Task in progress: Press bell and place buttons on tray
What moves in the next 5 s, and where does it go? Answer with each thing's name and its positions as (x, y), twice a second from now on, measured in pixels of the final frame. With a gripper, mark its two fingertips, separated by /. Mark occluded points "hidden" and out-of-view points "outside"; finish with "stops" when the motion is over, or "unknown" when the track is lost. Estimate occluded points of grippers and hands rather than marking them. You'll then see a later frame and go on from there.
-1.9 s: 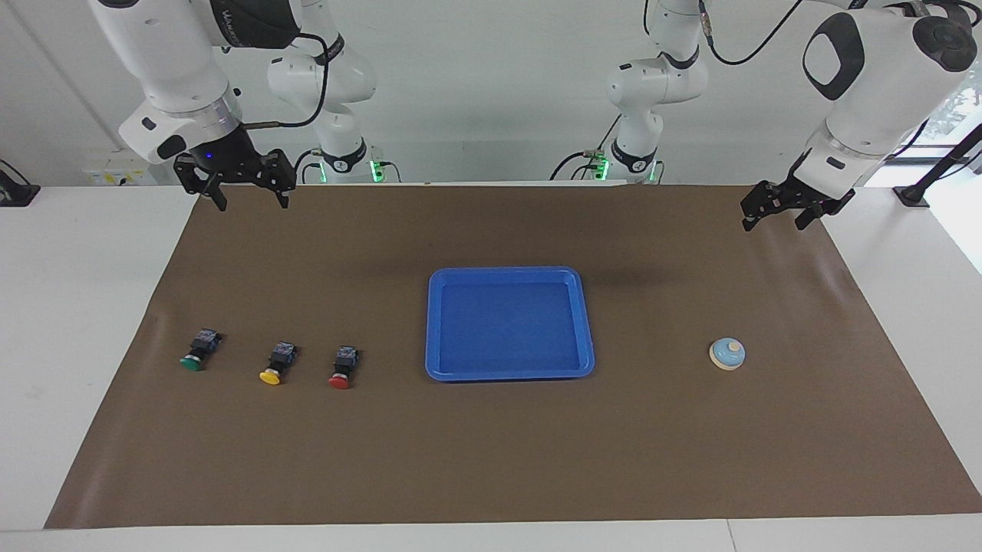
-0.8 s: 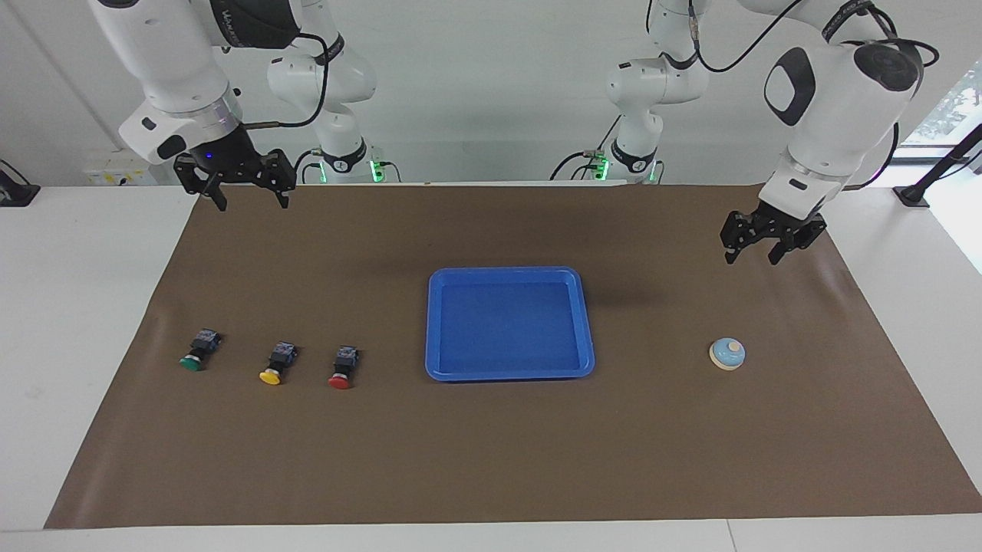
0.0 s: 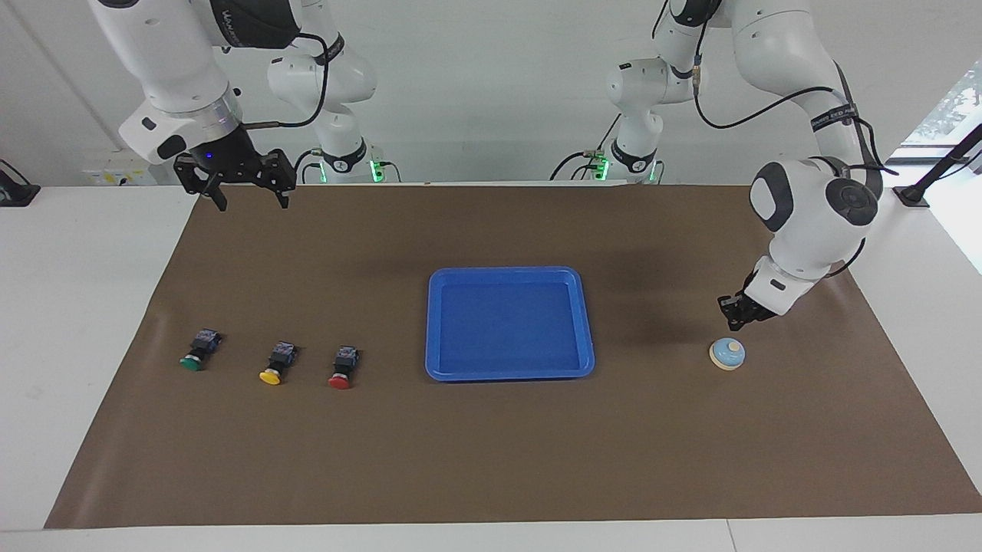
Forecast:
red push button: (344, 366) (344, 366) (344, 366) (344, 366) (344, 366) (344, 366) (344, 366) (344, 366) (344, 366) (347, 368) (378, 347)
robot's left gripper: (737, 323)/(738, 323) (735, 338)/(735, 338) (738, 341)/(739, 341) (749, 330)/(749, 330) (771, 266)/(780, 265) (761, 217)/(808, 213) stops
robot's right gripper: (225, 205)/(282, 203) (223, 205)/(280, 203) (223, 205)/(280, 203) (223, 205)/(280, 203) (228, 224)/(285, 222) (267, 295)/(318, 292) (308, 346)/(355, 342) (321, 367)/(366, 363) (330, 366)/(368, 363) (341, 365)/(360, 364) (360, 346)/(381, 345)

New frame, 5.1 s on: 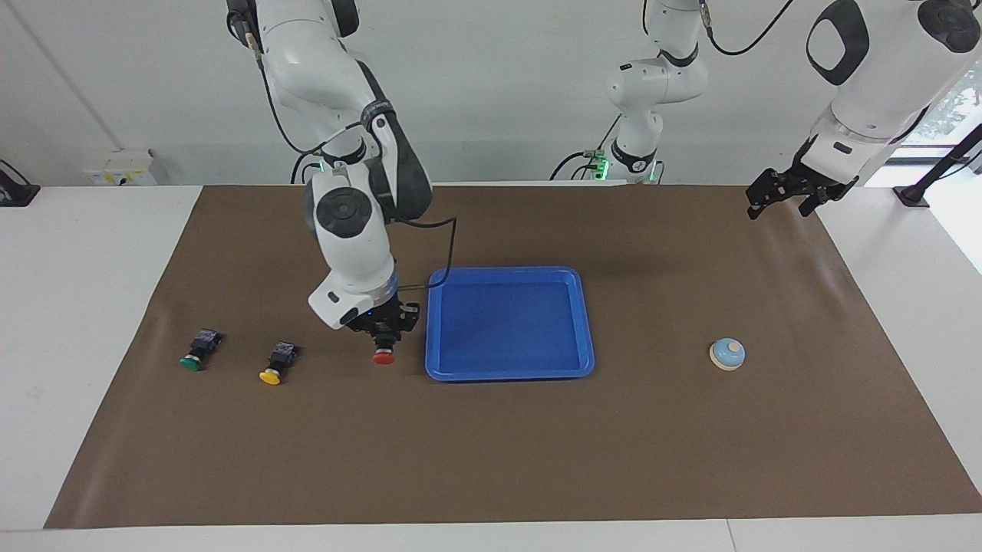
red push button: (385, 342) (451, 321) (457, 324) stops
yellow push button: (278, 363) (278, 363) (278, 363) (278, 363) (278, 363) (278, 363) (278, 363) (278, 364) (282, 364) (320, 354) (431, 318)
robot's right gripper: (376, 337)/(397, 337) (443, 316)/(462, 317) (450, 324)/(468, 324) (446, 320)/(477, 321) (374, 312)/(420, 320) (258, 332)/(304, 342) (251, 353)/(293, 363) (264, 359)/(302, 367) (277, 361)/(294, 365) (314, 350)/(334, 352) (430, 313)/(450, 315)

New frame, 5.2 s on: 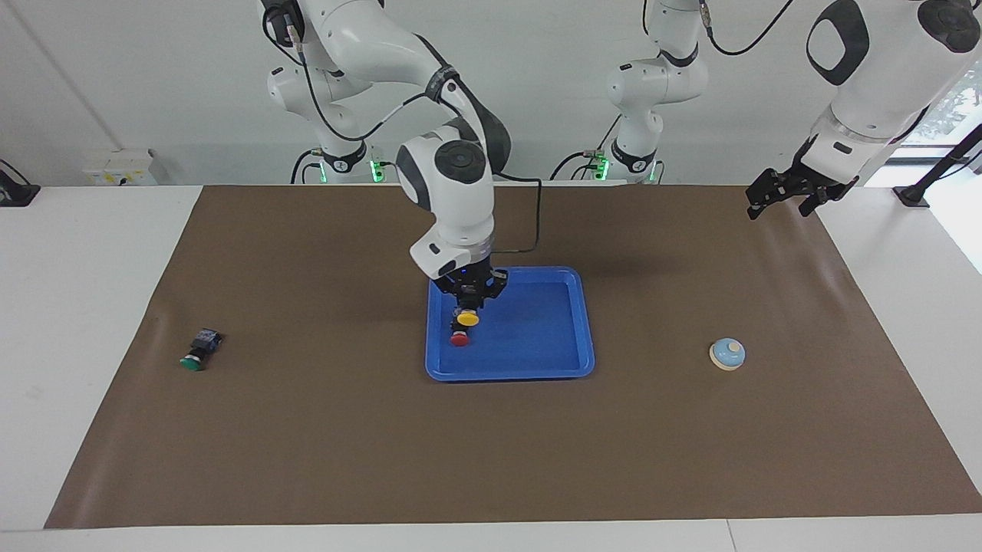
yellow push button: (469, 305) (500, 316) stops
green push button: (199, 350) (199, 350) (199, 350) (199, 350) (199, 350) (199, 350) (199, 350) (199, 350) (199, 350) (246, 347) (356, 327)
robot's right gripper: (463, 302)/(483, 305) (492, 315)/(510, 317) (490, 313)/(512, 315) (443, 308)/(486, 318) (296, 321)/(342, 332) (180, 329)/(226, 341) (172, 335)/(213, 346) (183, 337)/(222, 348) (197, 343)/(214, 347) (228, 343)/(248, 345) (346, 319)/(367, 322)

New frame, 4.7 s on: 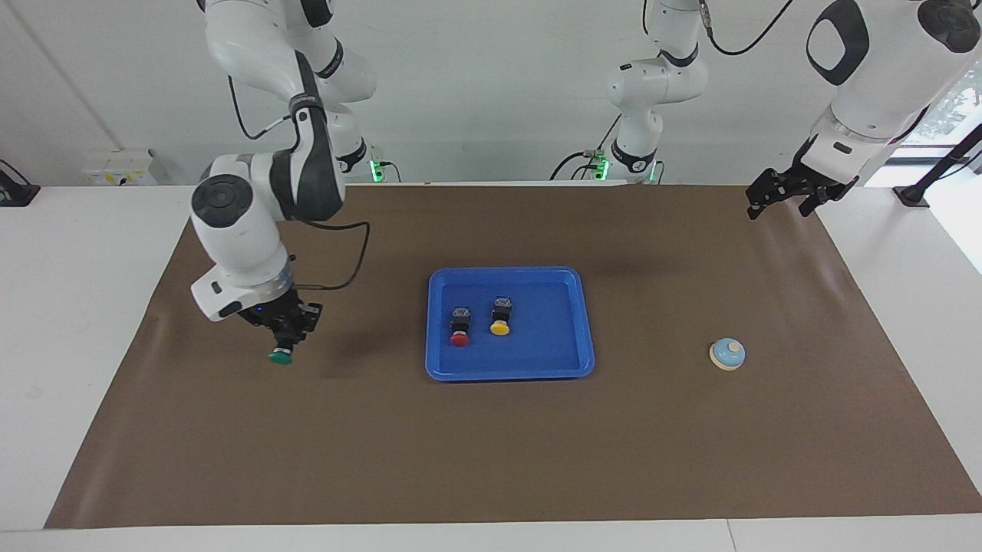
green push button: (284, 343) (423, 311) (513, 301) (537, 305) stops
robot's right gripper: (278, 334)/(299, 336) (413, 304)/(433, 307) (504, 295)/(523, 298) (529, 302)/(547, 303) (532, 300)/(549, 301) (512, 300)/(553, 306) (410, 325)/(457, 334) (294, 307)/(347, 307) (238, 238)/(295, 237) (225, 193)/(282, 193) (215, 204)/(272, 205)

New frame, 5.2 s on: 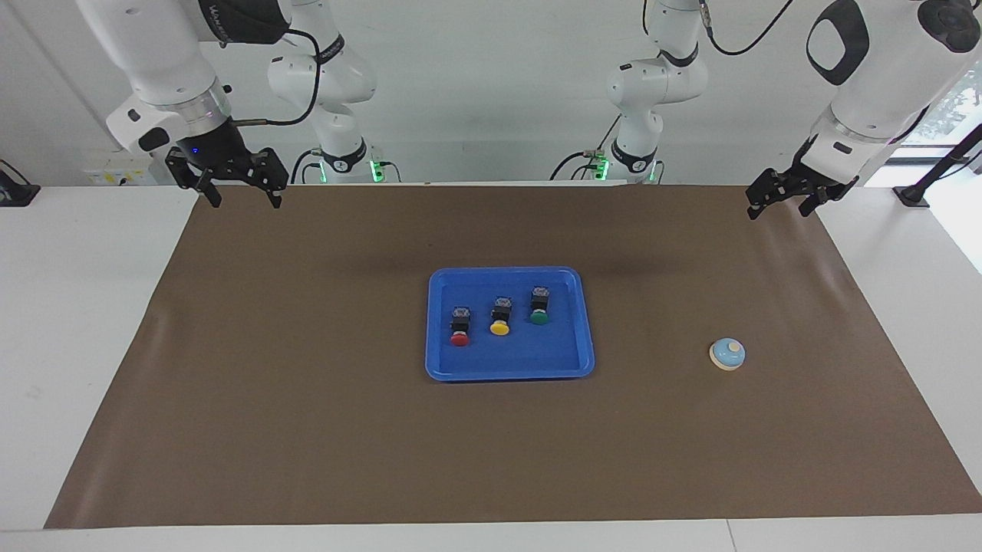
robot's left gripper: (757, 213)/(806, 209) (763, 235)/(793, 232) (766, 295)/(767, 295) (754, 337)/(754, 337) (744, 345)/(745, 345) (742, 344)/(743, 344) (771, 285)/(783, 284) (760, 204)/(808, 197) (754, 210)/(802, 204) stops

